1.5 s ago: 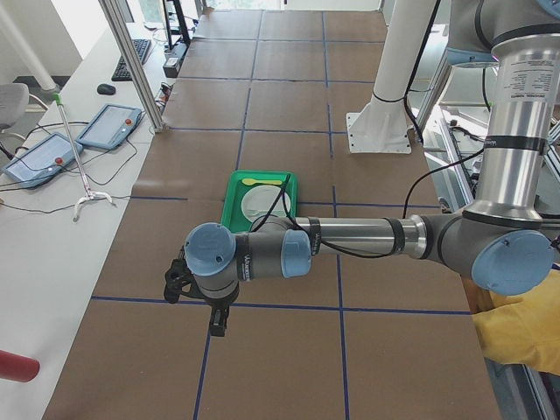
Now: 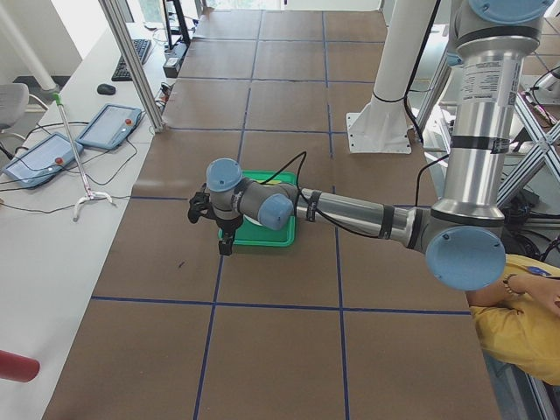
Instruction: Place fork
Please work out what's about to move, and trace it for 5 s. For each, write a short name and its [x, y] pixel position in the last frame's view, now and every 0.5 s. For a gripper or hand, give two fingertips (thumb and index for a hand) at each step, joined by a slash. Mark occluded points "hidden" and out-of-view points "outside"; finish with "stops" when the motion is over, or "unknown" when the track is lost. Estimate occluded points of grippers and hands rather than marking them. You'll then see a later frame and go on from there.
pale plastic fork: hidden hidden hidden [266, 213] [266, 213] [266, 213] [266, 213] [266, 212] [263, 214] [258, 221] [253, 228]
black robot gripper: [225, 255]/[227, 250] [236, 241]/[237, 236] [247, 227]/[247, 223] [256, 216]/[256, 212] [258, 217]/[258, 212] [259, 217]/[260, 213] [260, 216]/[261, 213] [260, 214]/[260, 212] [257, 216]/[257, 214] [252, 223]/[252, 221] [246, 231]/[247, 228]

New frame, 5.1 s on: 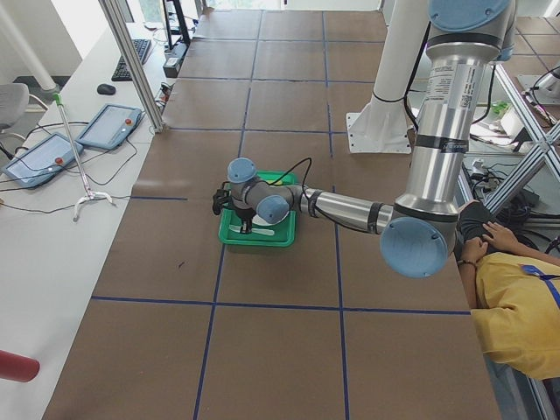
black robot gripper: [245, 233]/[246, 230] [244, 236]/[245, 232] [243, 238]/[244, 234] [238, 247]/[239, 242] [231, 268]/[234, 263] [226, 290]/[229, 285] [227, 299]/[231, 294] [231, 303]/[235, 297] [236, 306]/[239, 301] [238, 312]/[241, 306] [239, 318]/[242, 312]
human hand on the left: [487, 243]/[479, 237] [488, 237]/[481, 230] [490, 231]/[483, 224] [487, 220]/[476, 217] outside outside outside outside outside outside outside

